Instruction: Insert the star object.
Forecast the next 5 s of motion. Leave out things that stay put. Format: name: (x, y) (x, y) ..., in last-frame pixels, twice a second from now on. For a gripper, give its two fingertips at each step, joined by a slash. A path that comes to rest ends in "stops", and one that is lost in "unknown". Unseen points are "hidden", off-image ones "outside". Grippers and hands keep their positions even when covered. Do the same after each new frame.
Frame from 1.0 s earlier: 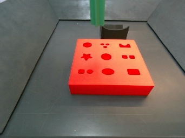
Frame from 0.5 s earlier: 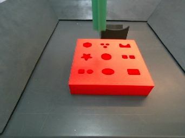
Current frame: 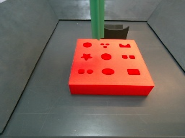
green star peg: (97, 18) (91, 23) (85, 29) (84, 34) (88, 33) (85, 34) (87, 34) (87, 33) (86, 35) (84, 41) (84, 48)
gripper: outside (97, 4)/(84, 7) (87, 16)/(75, 19) (88, 22)/(77, 24) (92, 21)/(80, 24) (90, 22)/(78, 25) (91, 22)/(79, 24) (92, 21)/(80, 24) (92, 23)/(78, 24) (90, 30)/(77, 31) (90, 39)/(78, 40)

